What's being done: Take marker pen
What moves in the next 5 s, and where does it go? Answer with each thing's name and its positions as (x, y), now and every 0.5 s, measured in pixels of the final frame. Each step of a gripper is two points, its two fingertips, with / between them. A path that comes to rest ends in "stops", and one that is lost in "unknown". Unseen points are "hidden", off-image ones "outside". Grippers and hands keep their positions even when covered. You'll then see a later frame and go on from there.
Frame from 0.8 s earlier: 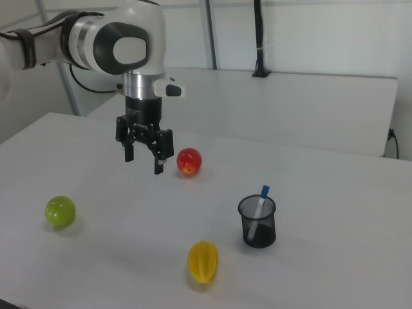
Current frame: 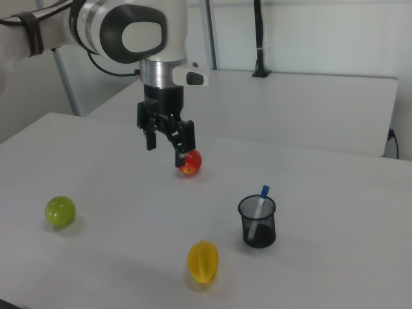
blue and white marker pen: (258, 213) (258, 213) (258, 213) (258, 213) (258, 213) (258, 213) (258, 213) (259, 214) (260, 213) (264, 207) (268, 202)
gripper: (178, 165)/(152, 150) (234, 157)/(209, 140) (281, 163)/(262, 140) (291, 182)/(273, 161) (285, 188)/(264, 172) (276, 199)/(261, 189) (278, 200)/(260, 189) (274, 200)/(253, 189) (271, 201)/(261, 196) (271, 198)/(266, 195) (280, 184)/(276, 181)

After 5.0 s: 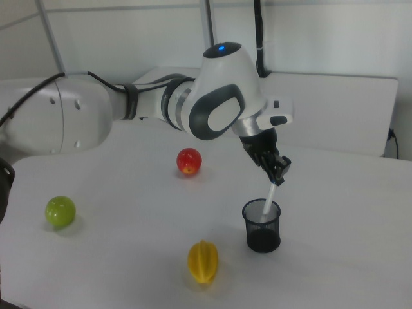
blue and white marker pen: (268, 201) (257, 174) (215, 180) (172, 188) (136, 199) (127, 219) (118, 239) (116, 244) (115, 248) (122, 250) (114, 247)
gripper: (281, 182)/(276, 179) (271, 157)/(267, 153) (225, 164)/(221, 160) (173, 167)/(168, 165) (151, 186)/(146, 184) (141, 213)/(135, 211) (132, 225)/(126, 224) (134, 232)/(125, 230) (137, 229)/(126, 226) (163, 195)/(136, 187) (173, 168)/(146, 156)

